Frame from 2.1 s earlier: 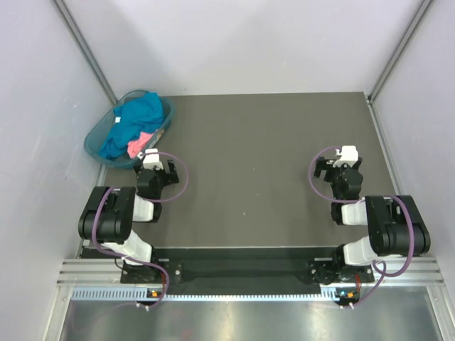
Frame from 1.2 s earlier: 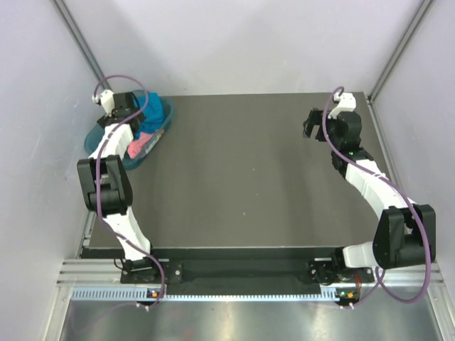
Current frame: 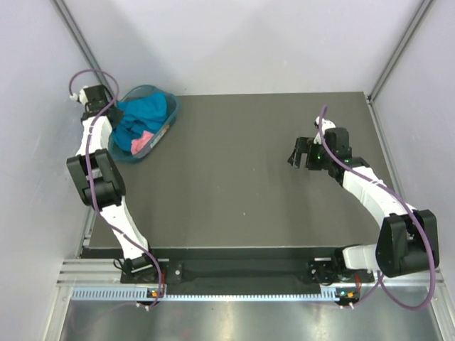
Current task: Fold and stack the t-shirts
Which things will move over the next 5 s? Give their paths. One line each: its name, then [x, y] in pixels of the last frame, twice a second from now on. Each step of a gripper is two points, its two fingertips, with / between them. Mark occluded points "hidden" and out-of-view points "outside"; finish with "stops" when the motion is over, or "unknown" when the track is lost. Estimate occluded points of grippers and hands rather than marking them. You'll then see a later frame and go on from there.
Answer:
blue t-shirt: [138, 119] [135, 115] [240, 170] [242, 171] [242, 171] [242, 171] [242, 171] [242, 171] [242, 170] [214, 157] [143, 177]
robot's left gripper: [119, 119]/[120, 118] [136, 86]/[137, 85] [179, 147]/[198, 137] [194, 188]/[207, 183] [219, 186]/[230, 182] [231, 178]/[240, 174] [235, 176]/[239, 174] [234, 178]/[239, 175] [232, 168]/[232, 168] [212, 106]/[212, 106] [82, 84]/[82, 84]
robot's right gripper: [289, 160]/[310, 161] [288, 162]/[309, 162] [286, 167]/[309, 167] [254, 165]/[269, 163] [244, 143]/[261, 141] [244, 138]/[256, 136] [245, 139]/[252, 138] [245, 144]/[251, 143] [252, 137]/[252, 137] [275, 94]/[276, 94] [246, 136]/[246, 136]

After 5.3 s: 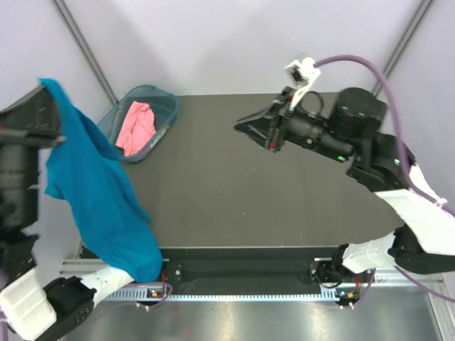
blue t-shirt: [100, 189] [183, 185] [224, 189] [225, 189] [225, 189] [226, 187] [240, 176] [247, 169] [248, 167] [248, 164] [243, 164]
robot's left gripper: [55, 77]/[55, 77] [221, 97]/[221, 97] [267, 119]/[287, 121] [196, 163]/[220, 163] [177, 204]/[200, 198] [183, 187]/[203, 182] [188, 162]/[206, 159] [205, 197]/[218, 192] [227, 220]/[237, 216] [213, 208]/[213, 208] [184, 186]/[184, 186]
robot's right gripper: [236, 123]/[238, 122] [284, 145]/[289, 144] [296, 184]/[304, 183] [273, 181]/[291, 180] [275, 179]/[291, 178] [282, 159]/[282, 159] [286, 114]/[297, 114] [261, 169]/[273, 168] [282, 174]/[294, 174] [292, 160]/[305, 163] [286, 145]/[298, 151]

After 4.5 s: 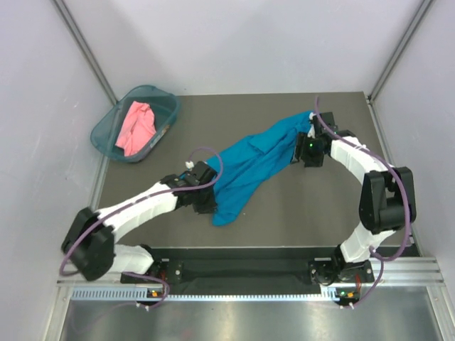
blue t-shirt: [248, 164] [243, 164] [247, 166] [254, 169] [260, 172] stops
robot's left gripper: [216, 211]/[216, 211] [184, 186]/[184, 186] [184, 180]/[184, 180] [178, 166]/[178, 166] [172, 165]/[172, 165] [198, 172]/[198, 172] [206, 206]/[206, 206] [201, 207]/[212, 208] [189, 218]/[201, 213] [198, 218]/[207, 215] [198, 218]/[204, 217]
robot's right gripper: [292, 162]/[305, 165] [286, 144]/[298, 150] [285, 149]/[296, 154] [299, 145]/[299, 145] [312, 134]/[312, 134] [292, 136]/[303, 137] [301, 171]/[312, 173] [297, 180]/[308, 182] [294, 183]/[305, 184] [294, 188]/[304, 190] [293, 185]/[303, 187]

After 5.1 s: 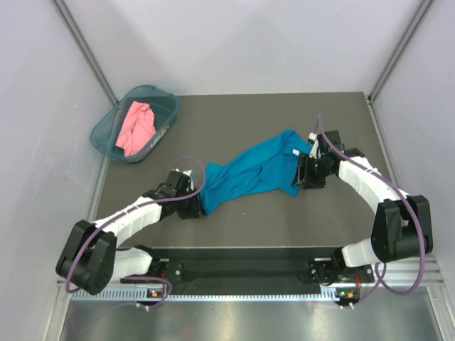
robot's left gripper: [199, 216]/[206, 215] [205, 211]/[208, 211] [204, 208]/[209, 207] [210, 203]/[210, 203] [204, 200]/[204, 200] [199, 210]/[213, 208] [199, 211]/[212, 210] [203, 213]/[211, 213] [209, 213]/[209, 213] [208, 211]/[208, 211] [209, 209]/[209, 209]

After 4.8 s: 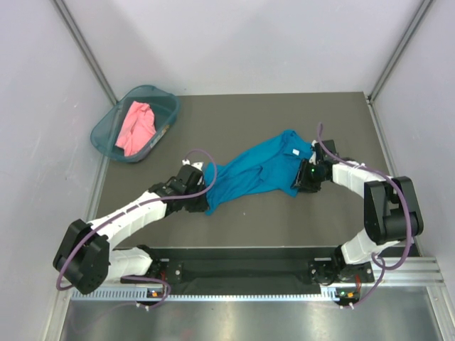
blue t-shirt: [262, 170] [262, 170] [262, 170] [262, 170] [262, 170] [266, 159] [275, 136] [286, 115] [290, 102] [287, 113] [291, 162]
robot's left gripper: [209, 209]/[209, 209] [209, 207]/[209, 207] [210, 206]/[210, 206] [210, 206]/[210, 206] [207, 202]/[207, 202] [193, 156]/[193, 156] [168, 124]/[168, 124] [151, 78]/[151, 78] [168, 59]/[168, 59] [120, 64]/[120, 64] [128, 72]/[128, 72]
robot's right gripper: [293, 187]/[299, 190] [291, 185]/[297, 187] [292, 187]/[298, 189] [292, 188]/[294, 188] [298, 187]/[298, 187] [346, 131]/[346, 131] [381, 75]/[381, 75] [431, 30]/[431, 30] [434, 19]/[434, 19] outside outside

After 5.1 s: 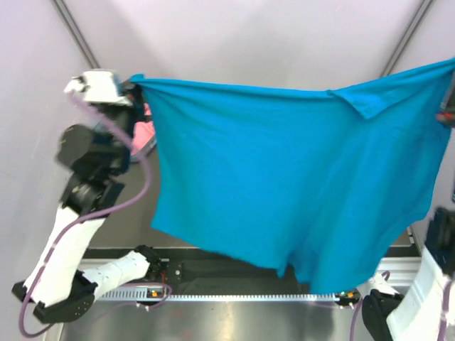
blue t-shirt: [293, 172] [281, 179] [272, 180] [272, 162] [272, 164] [272, 171] [272, 175] stops
robot's left gripper: [141, 75]/[141, 75] [198, 122]/[198, 122] [203, 114]/[203, 114] [193, 114]/[193, 114] [190, 122]/[190, 122] [188, 127]/[188, 127] [189, 146]/[195, 148] [187, 138]/[203, 140] [191, 139]/[205, 138] [189, 140]/[202, 138] [189, 143]/[202, 141]
robot's right gripper: outside [358, 114]/[358, 115] [347, 99]/[347, 99] [337, 93]/[337, 93] [336, 111]/[336, 111] [335, 136]/[335, 136] [337, 153]/[337, 153] [336, 132]/[345, 138] [327, 135]/[333, 139] [327, 127]/[333, 129] [325, 127]/[329, 129]

